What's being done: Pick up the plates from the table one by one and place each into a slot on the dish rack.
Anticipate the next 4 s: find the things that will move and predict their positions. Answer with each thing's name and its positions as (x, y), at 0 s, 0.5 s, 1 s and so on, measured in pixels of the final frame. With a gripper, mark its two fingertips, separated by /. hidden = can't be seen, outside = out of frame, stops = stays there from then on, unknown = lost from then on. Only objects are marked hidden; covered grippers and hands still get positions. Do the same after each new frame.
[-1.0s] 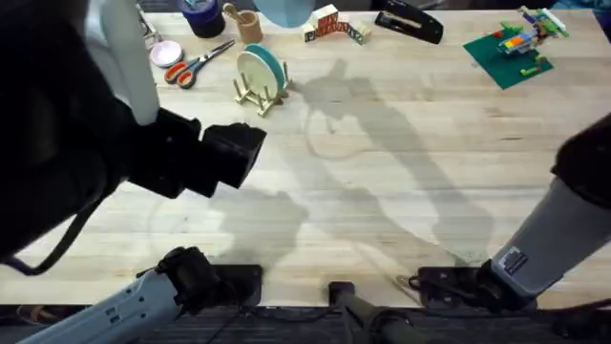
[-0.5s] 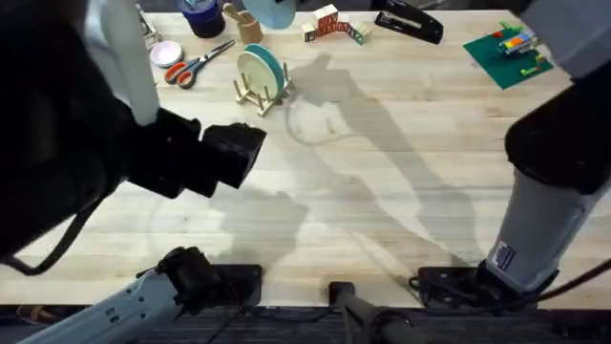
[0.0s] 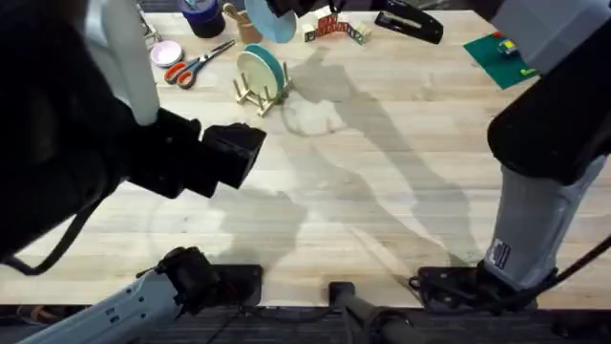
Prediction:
light blue plate: (270, 15) (273, 30) (275, 43) (273, 51) (271, 57) stops
robot's right gripper: (275, 3)/(275, 3) (276, 25)/(276, 25) (279, 34)/(279, 34) (277, 47)/(277, 47) (275, 48)/(278, 45) (274, 47)/(279, 43) (286, 1)/outside (339, 21)/outside (392, 93)/(438, 53)

